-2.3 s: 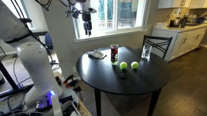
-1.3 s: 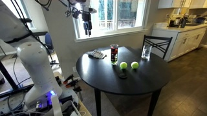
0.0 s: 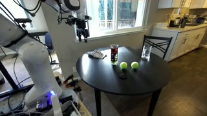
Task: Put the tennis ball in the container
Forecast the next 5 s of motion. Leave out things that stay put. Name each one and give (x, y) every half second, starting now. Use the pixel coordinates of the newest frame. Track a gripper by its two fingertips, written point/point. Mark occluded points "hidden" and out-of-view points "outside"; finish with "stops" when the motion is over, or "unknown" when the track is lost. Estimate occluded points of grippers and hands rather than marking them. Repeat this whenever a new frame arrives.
gripper: (86, 42)/(81, 42) (91, 48)/(83, 46) (100, 53)/(91, 51) (101, 53)/(92, 51) (101, 53)/(92, 51) (110, 52)/(100, 50) (124, 55)/(114, 53) (128, 56)/(118, 55) (129, 56)/(119, 54) (139, 55)/(129, 54) (144, 53)/(135, 52)

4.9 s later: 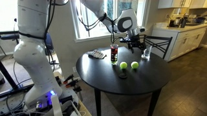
yellow-green tennis ball: (124, 65) (124, 65) (124, 65) (124, 65) (124, 65) (124, 65) (124, 65) (125, 64) (126, 60) (128, 56) (129, 50)
gripper: (143, 54)/(134, 53) (144, 52)/(136, 51) (140, 52)/(132, 50) (129, 56)/(122, 52) (126, 60)/(119, 55) (127, 63)/(119, 59) (128, 68)/(120, 65) (129, 68)/(122, 65) (129, 67)/(123, 65) (131, 62)/(125, 60) (133, 50)/(126, 50)

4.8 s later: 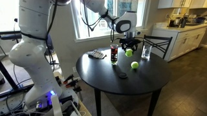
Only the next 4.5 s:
yellow-green tennis ball: (129, 53) (128, 46) (124, 39) (119, 39) (113, 40) (114, 41) (115, 43) (116, 44) (115, 45) (114, 53)
gripper: (133, 54)/(126, 53) (132, 47)/(125, 47) (127, 40)/(121, 41) (120, 38)/(114, 38) (116, 41)/(110, 41) (117, 45)/(111, 45) (119, 45)/(112, 45) (119, 45)/(113, 45) (119, 45)/(113, 46) (120, 45)/(111, 45)

